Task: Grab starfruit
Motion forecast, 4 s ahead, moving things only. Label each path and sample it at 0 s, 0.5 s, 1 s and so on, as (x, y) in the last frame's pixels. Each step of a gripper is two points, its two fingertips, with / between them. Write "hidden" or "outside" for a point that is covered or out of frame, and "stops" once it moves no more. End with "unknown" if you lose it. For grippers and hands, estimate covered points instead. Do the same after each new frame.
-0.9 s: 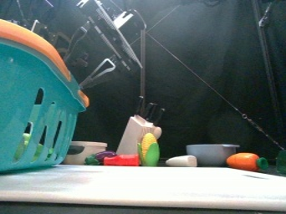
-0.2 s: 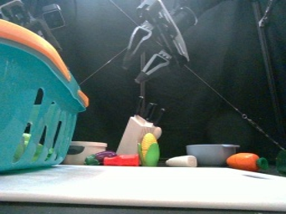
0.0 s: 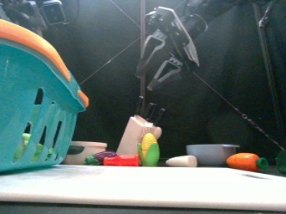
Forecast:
left gripper: (18, 76)/(48, 77) (19, 92)/(49, 94) (21, 106)/(51, 108) (24, 116)/(53, 118) (27, 127)/(55, 128) (27, 134)/(55, 135) (26, 140)/(53, 142) (25, 145)/(51, 147) (24, 150)/(49, 150)
right gripper: (138, 77)/(150, 89) (165, 85)/(174, 96) (171, 94)/(180, 103) (172, 98)/(180, 107) (172, 103)/(180, 111) (172, 106)/(180, 113) (171, 109)/(180, 116) stops

